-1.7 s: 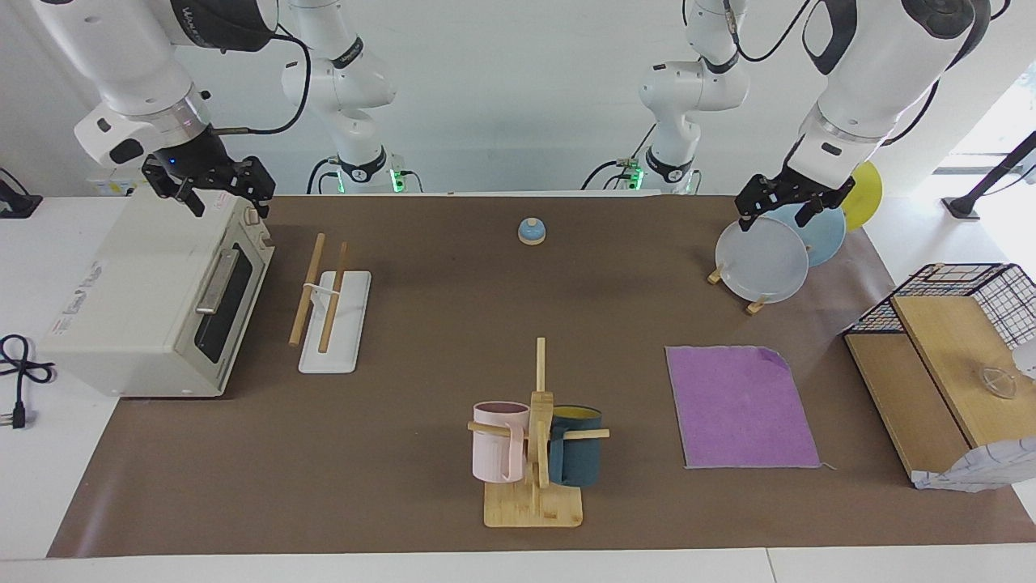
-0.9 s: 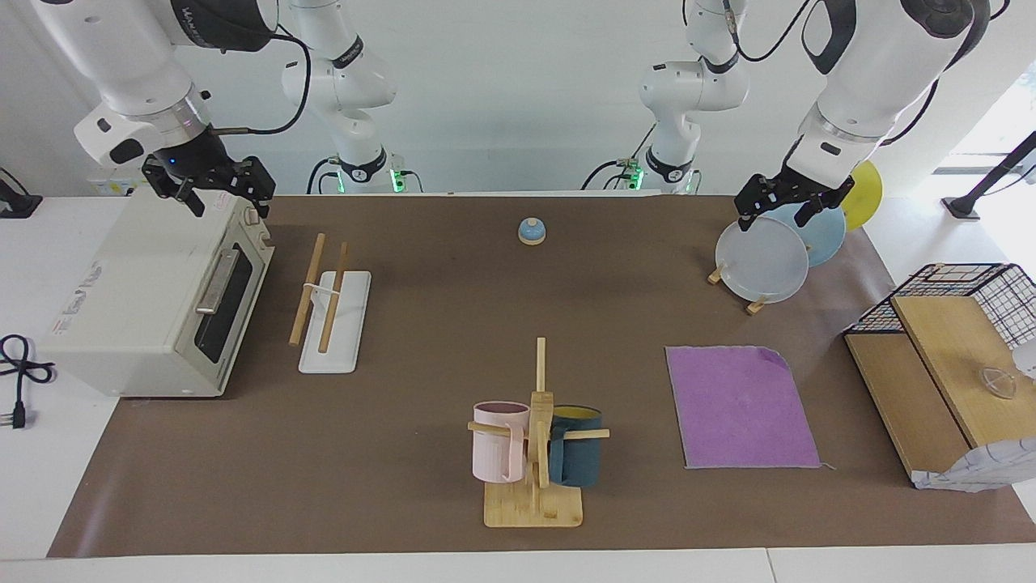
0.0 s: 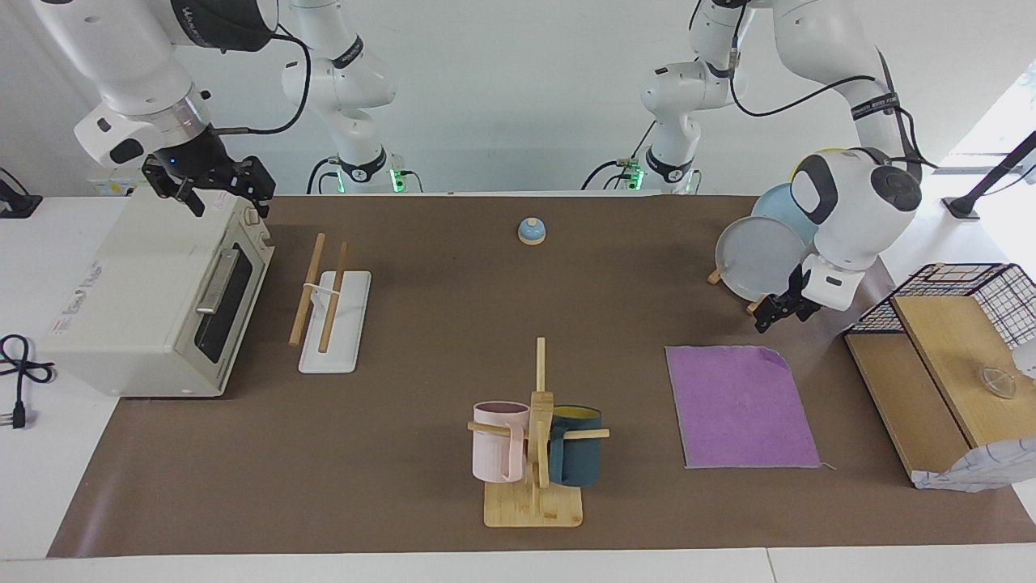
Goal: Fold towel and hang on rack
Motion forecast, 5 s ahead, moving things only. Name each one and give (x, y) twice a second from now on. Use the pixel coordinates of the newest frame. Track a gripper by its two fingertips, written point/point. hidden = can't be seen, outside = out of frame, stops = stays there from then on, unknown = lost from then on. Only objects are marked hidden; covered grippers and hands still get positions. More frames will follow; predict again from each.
purple and grey towel: (741, 406) (741, 406) (741, 406) (741, 406) (741, 406) (739, 407) (727, 410) (699, 395) stops
robot's left gripper: (763, 330)/(801, 319) (755, 349)/(790, 337) (765, 353)/(786, 345) (769, 353)/(778, 349) (773, 352)/(774, 352) (776, 355)/(776, 355) (719, 353)/(720, 353) (680, 338)/(686, 338) (702, 342)/(745, 341) (713, 360)/(754, 358) (699, 368)/(738, 367)
robot's right gripper: (202, 212)/(263, 213) (202, 212)/(263, 213) (202, 212)/(263, 213) (202, 212)/(263, 213) (202, 212)/(263, 213) (202, 212)/(263, 213) (202, 212)/(263, 213) (202, 212)/(263, 213) (193, 211)/(253, 213) (203, 207)/(263, 209) (235, 209)/(295, 206)

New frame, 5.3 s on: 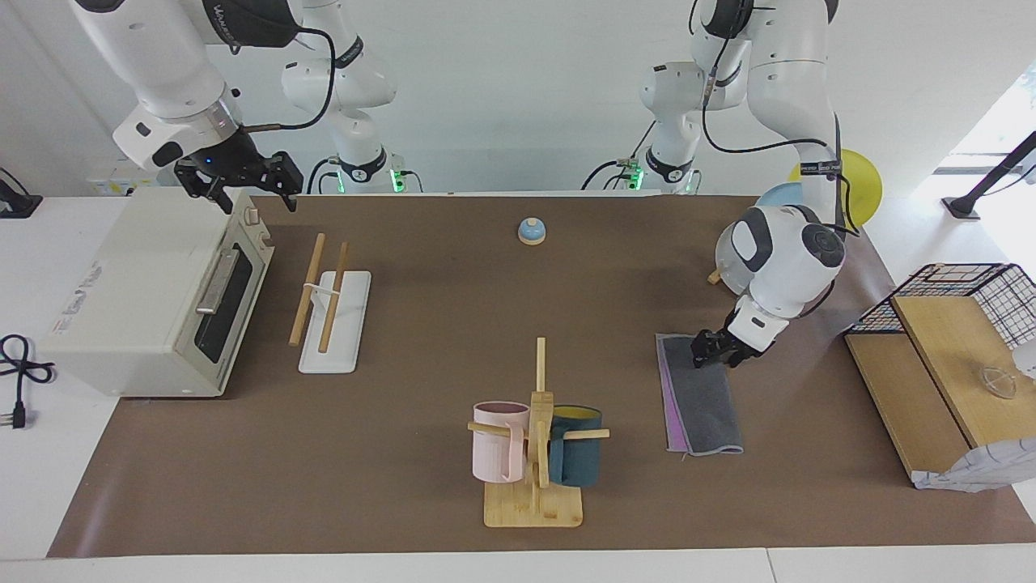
purple and grey towel: (699, 395) (699, 395) (699, 395) (698, 395) (688, 356) (648, 308) (594, 273) (556, 253) stops
robot's left gripper: (699, 366)/(732, 365) (702, 367)/(726, 366) (709, 367)/(711, 367) (711, 362)/(712, 362) (709, 337)/(710, 337) (659, 280)/(659, 278) (606, 244)/(606, 242) (567, 236)/(566, 235) stops
robot's right gripper: (232, 209)/(292, 207) (234, 208)/(294, 205) (235, 207)/(294, 204) (240, 208)/(299, 204) (248, 209)/(306, 203) (263, 208)/(318, 203) (386, 203)/(424, 208) (504, 197)/(523, 217) (521, 212)/(534, 237) (547, 226)/(556, 241) (554, 234)/(554, 234)

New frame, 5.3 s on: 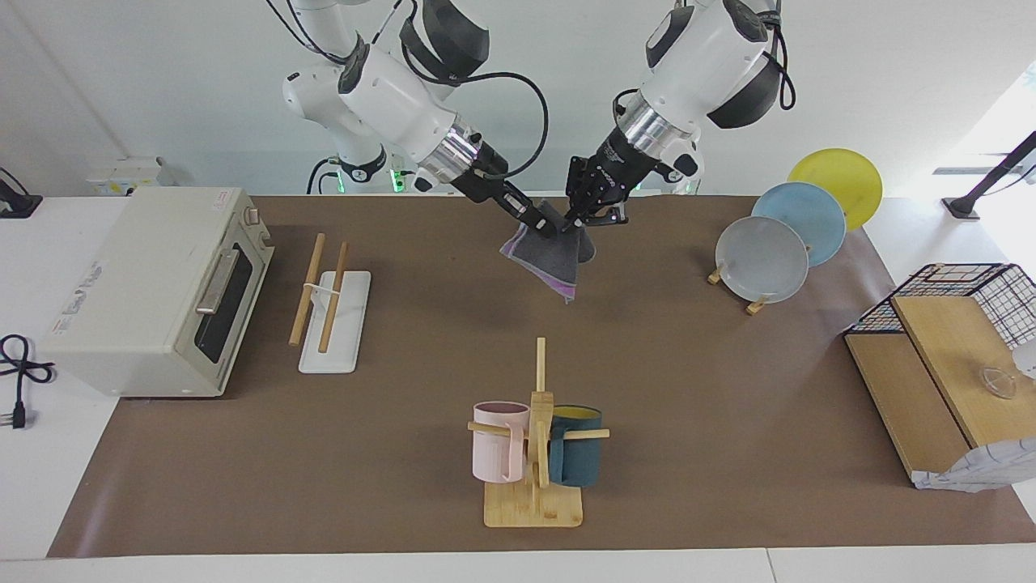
purple and grey towel: (549, 251) (508, 261) (428, 271) (359, 280) (333, 285) (320, 286) (318, 284) (317, 283) (318, 282) stops
robot's left gripper: (566, 232)/(564, 230) (575, 242)/(555, 208) (636, 262)/(625, 224) (725, 271)/(738, 247) (752, 254)/(795, 243) (755, 238)/(807, 230) stops
robot's right gripper: (553, 232)/(554, 233) (515, 236)/(516, 236) (427, 240)/(428, 240) (359, 252)/(360, 251) (326, 260)/(327, 259) (304, 261)/(305, 261) (290, 262)/(291, 261) (288, 263)/(289, 263) (287, 263)/(288, 262) (289, 266)/(290, 266) (266, 268)/(295, 261)

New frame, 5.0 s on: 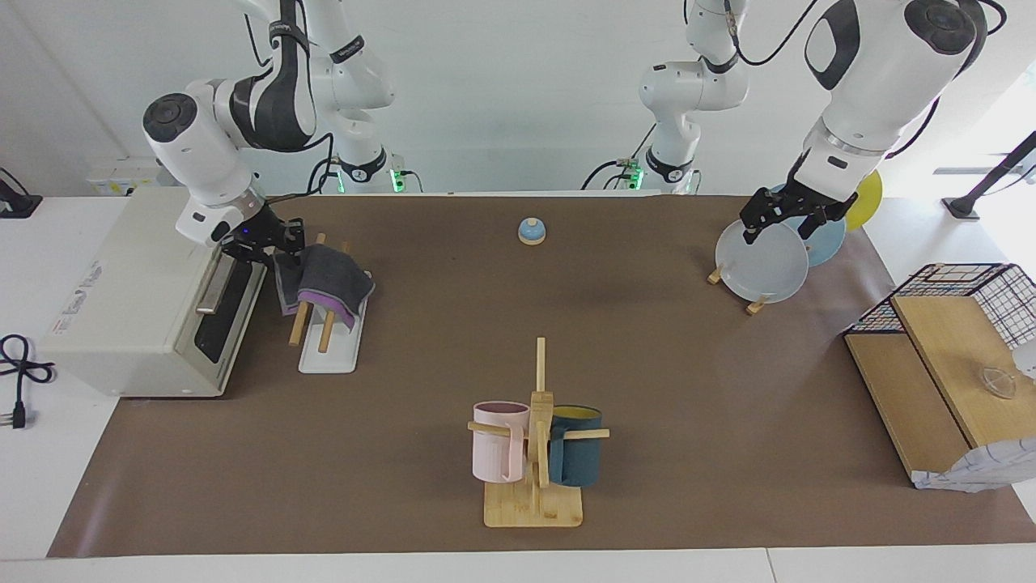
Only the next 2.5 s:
robot's right gripper: (267, 269)/(295, 261) (221, 238)/(277, 225) (212, 220)/(272, 213) (214, 218)/(275, 212) stops

